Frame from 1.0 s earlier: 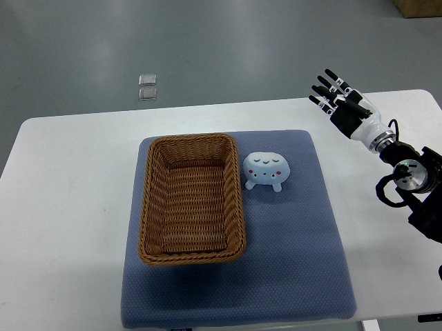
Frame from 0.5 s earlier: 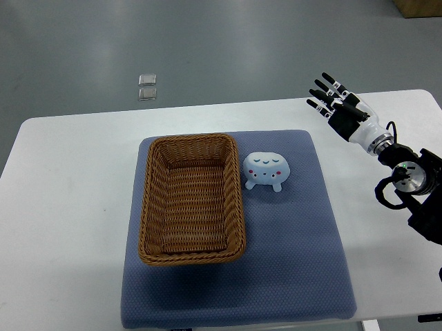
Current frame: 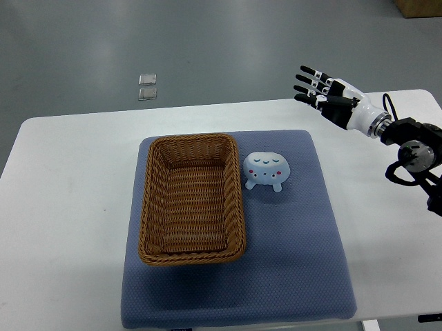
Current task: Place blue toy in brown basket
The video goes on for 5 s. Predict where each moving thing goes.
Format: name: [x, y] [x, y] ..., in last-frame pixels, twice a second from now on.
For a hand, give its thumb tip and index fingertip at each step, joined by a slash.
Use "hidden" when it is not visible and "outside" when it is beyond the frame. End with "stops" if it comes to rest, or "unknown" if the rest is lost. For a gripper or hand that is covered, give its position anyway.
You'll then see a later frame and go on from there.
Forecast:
blue plush toy: [267, 170] [267, 170] [267, 170] [266, 171] [268, 168] [267, 140] [225, 146] [191, 186] [179, 200] stops
five-fingered robot hand: [320, 104]/[302, 68] [300, 129]/[277, 83] [281, 170]/[251, 125] [269, 185]/[247, 143] [274, 179]/[263, 147] [271, 145]/[267, 116] [231, 149]/[223, 118] [197, 189]/[187, 159] [190, 188]/[174, 154] [200, 160]/[177, 119] [266, 109]/[247, 72]

